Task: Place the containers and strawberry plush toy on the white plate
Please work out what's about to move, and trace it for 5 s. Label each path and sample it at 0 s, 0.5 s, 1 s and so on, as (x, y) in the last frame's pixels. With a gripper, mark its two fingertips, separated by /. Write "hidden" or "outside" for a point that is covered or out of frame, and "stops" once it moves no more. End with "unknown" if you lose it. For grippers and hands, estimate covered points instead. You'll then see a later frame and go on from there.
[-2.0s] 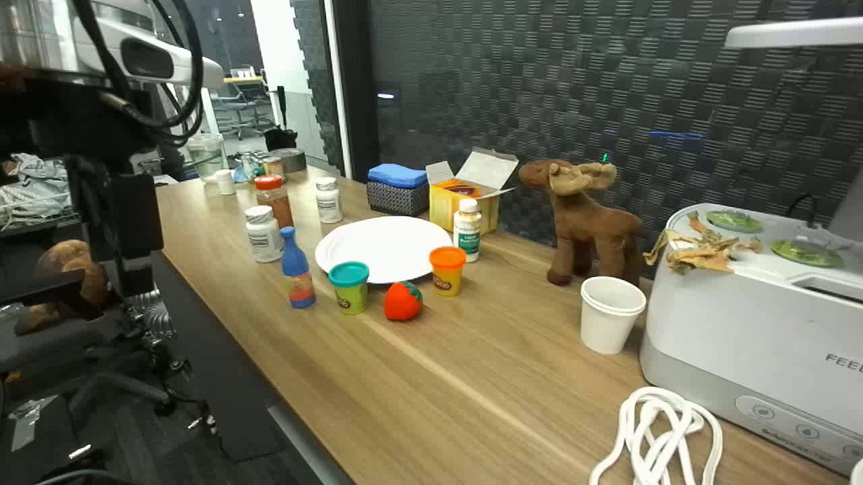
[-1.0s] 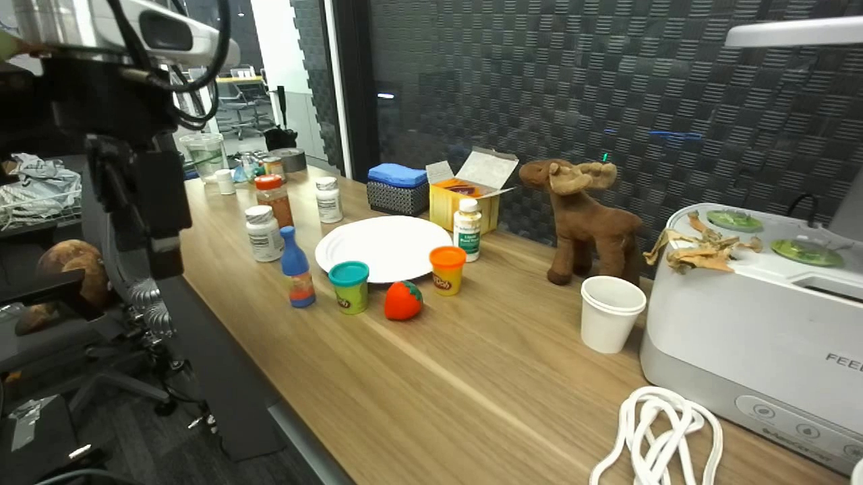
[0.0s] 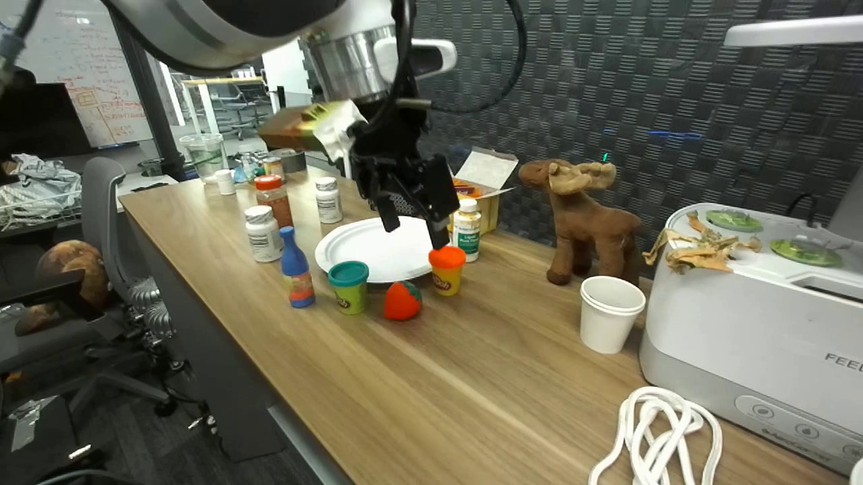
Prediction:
yellow Play-Doh tub with orange lid: (448, 271) (448, 271) (448, 271) (446, 266) (432, 236) (393, 219) (396, 218) (398, 215) (390, 222) stops
gripper: (440, 246)/(395, 231) (472, 272)/(428, 255) (477, 265)/(445, 254) (468, 264)/(444, 255) (456, 221)/(432, 219) (409, 205)/(387, 206) (414, 207)/(394, 207) (415, 202)/(397, 200) (406, 214)/(388, 211) (414, 206)/(386, 202) (463, 169)/(427, 171)

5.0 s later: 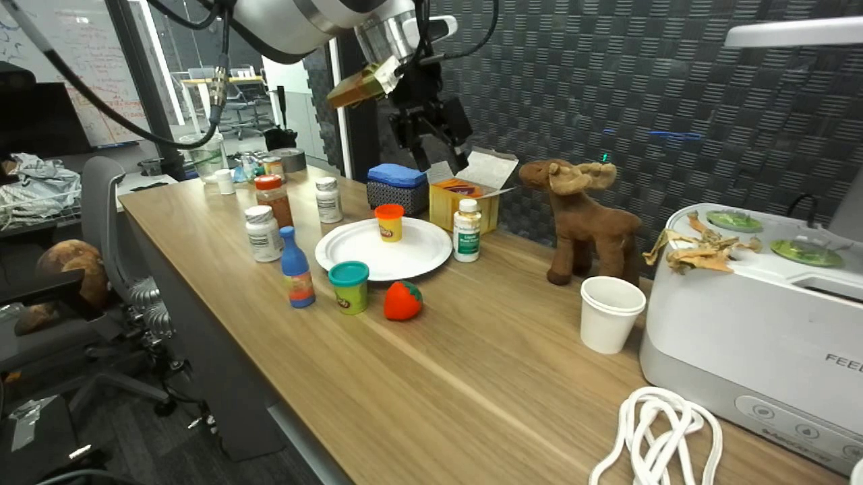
pill bottle with green label: (467, 230) (467, 230) (467, 230) (467, 230) (468, 230) (467, 213) (419, 176) (418, 175) (416, 198) (414, 217) (414, 217)
gripper: (463, 169)/(427, 171) (487, 179)/(449, 180) (488, 202)/(453, 197) (491, 214)/(459, 205) (484, 214)/(470, 210) (479, 193)/(467, 192) (430, 152)/(418, 154) (425, 149)/(413, 152) (426, 168)/(414, 170) (420, 196)/(409, 197) (421, 197)/(410, 196)

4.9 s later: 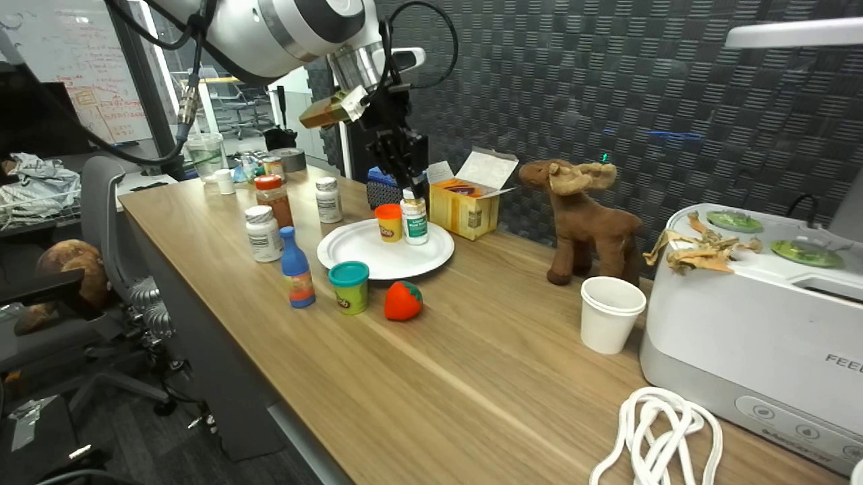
green Play-Doh tub with teal lid: (349, 287) (349, 287) (349, 287) (349, 287) (349, 287) (349, 287) (349, 287) (350, 287) (354, 287) (357, 275) (368, 246)
gripper: (421, 196)/(410, 196) (421, 199)/(404, 198) (433, 181)/(401, 181) (405, 157)/(375, 157) (372, 214)/(351, 202) (365, 268)/(347, 243) (351, 284)/(336, 253) (342, 293)/(330, 261) (346, 294)/(339, 274) (352, 289)/(343, 269) (359, 245)/(348, 231)

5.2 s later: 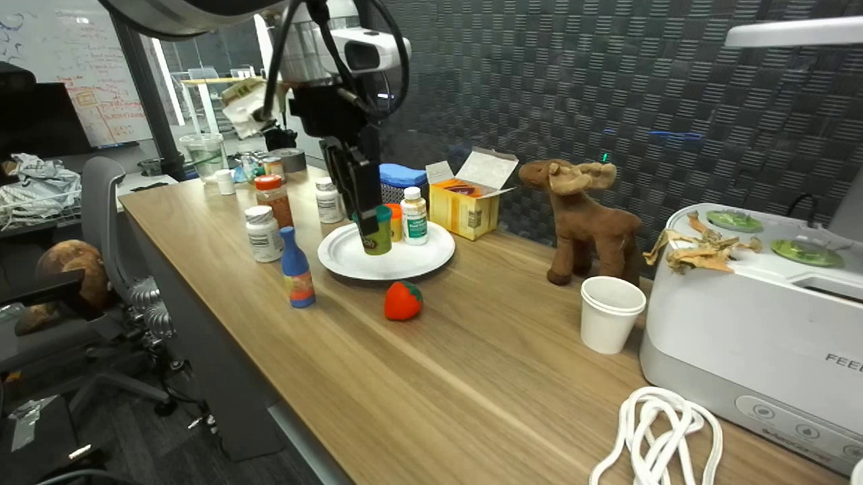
green Play-Doh tub with teal lid: (375, 229) (399, 243) (401, 235) (402, 227) (411, 239) (416, 240) stops
gripper: (371, 233)/(357, 219) (401, 245)/(383, 234) (410, 235)/(390, 223) (407, 231)/(386, 221) (418, 242)/(395, 235) (422, 241)/(398, 235) (426, 239)/(400, 233) (428, 204)/(388, 196) (360, 175)/(332, 171) (348, 192)/(324, 185) (358, 182)/(334, 176)

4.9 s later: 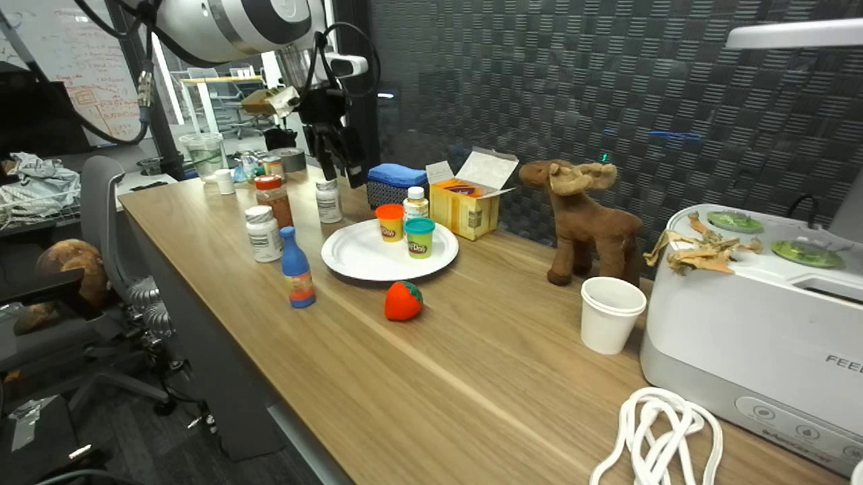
small white pill bottle: (329, 201) (329, 201) (329, 201) (330, 201) (335, 192) (348, 169) (351, 154) (355, 182) (358, 199) (361, 211) (364, 224)
gripper: (358, 186)/(333, 180) (357, 175)/(333, 169) (341, 181)/(318, 174) (339, 189)/(318, 181) (337, 189)/(326, 185) (350, 161)/(339, 158) (357, 135)/(346, 134) (357, 161)/(346, 159) (367, 211)/(357, 205) stops

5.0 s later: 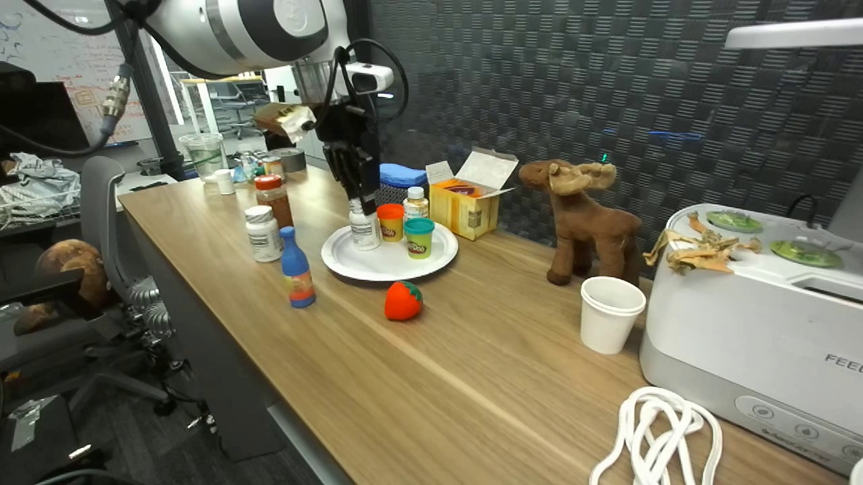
wide white pill bottle: (264, 234) (264, 234) (264, 234) (264, 234) (264, 234) (264, 234) (264, 234) (264, 234) (265, 234) (270, 230) (313, 229)
gripper: (371, 213)/(358, 207) (374, 204)/(351, 196) (343, 164)/(319, 158) (303, 163)/(279, 158) (261, 179)/(240, 172) (265, 206)/(242, 196) (276, 218)/(249, 204) (270, 226)/(244, 210) (266, 225)/(252, 217) (269, 221)/(255, 213) (309, 198)/(296, 190)

